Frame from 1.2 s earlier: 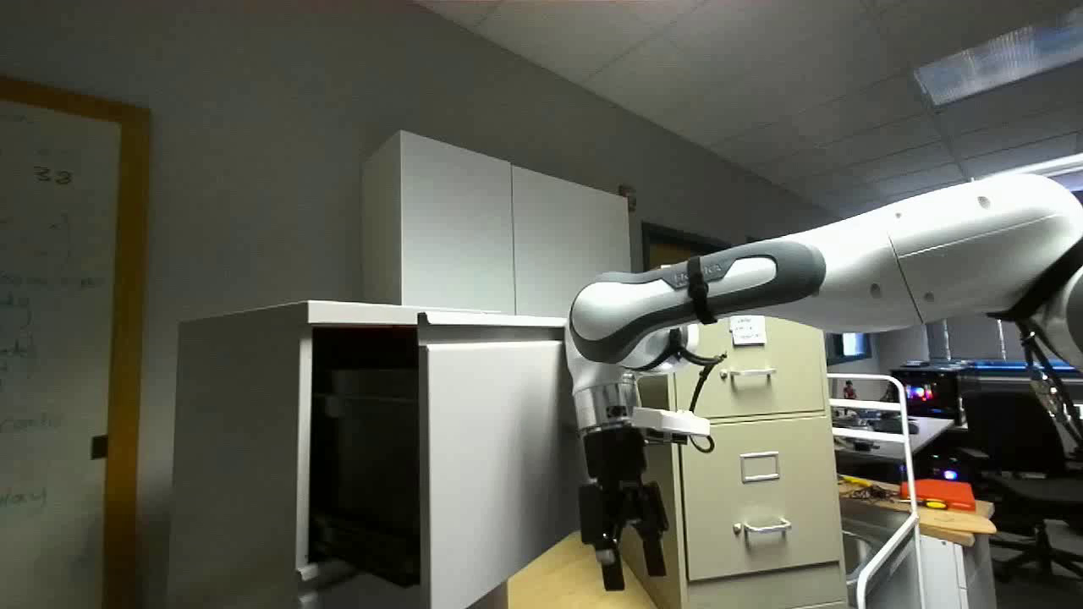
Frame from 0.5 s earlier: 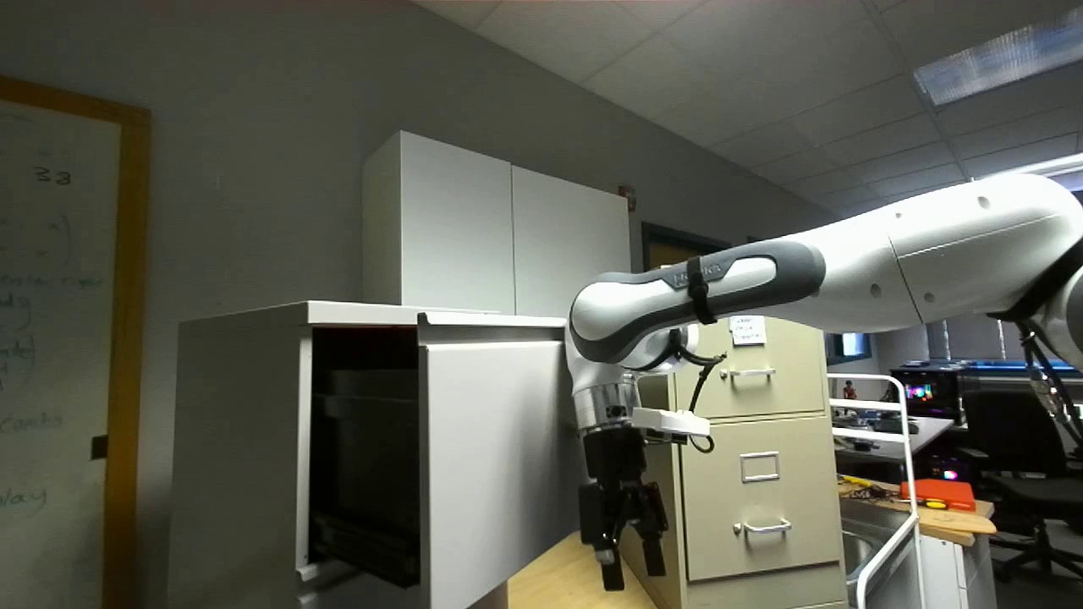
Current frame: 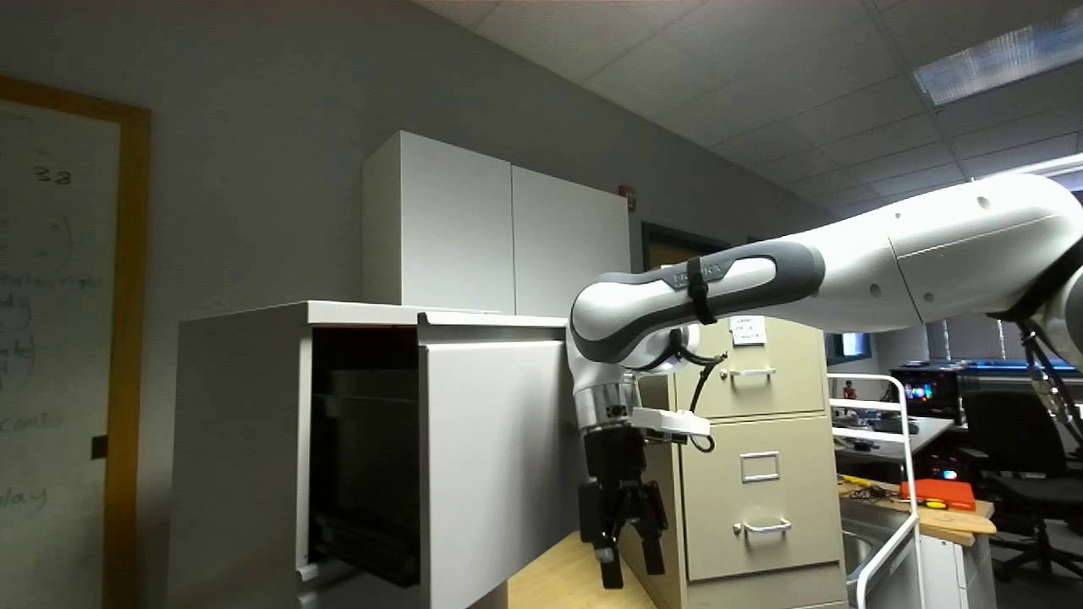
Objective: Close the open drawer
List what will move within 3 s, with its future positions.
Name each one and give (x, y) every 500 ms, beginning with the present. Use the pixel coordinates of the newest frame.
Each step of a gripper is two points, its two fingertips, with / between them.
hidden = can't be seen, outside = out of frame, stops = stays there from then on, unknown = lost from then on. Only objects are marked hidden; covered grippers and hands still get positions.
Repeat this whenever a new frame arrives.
light grey drawer: (460, 450) (459, 450) (459, 450) (448, 448) (437, 447) (423, 443) (404, 436)
gripper: (657, 573)/(618, 585) (625, 532)/(586, 538) (569, 465)/(544, 466) (535, 431)/(532, 430) (513, 404)/(510, 403) (473, 388)/(470, 388) (398, 374)/(396, 373)

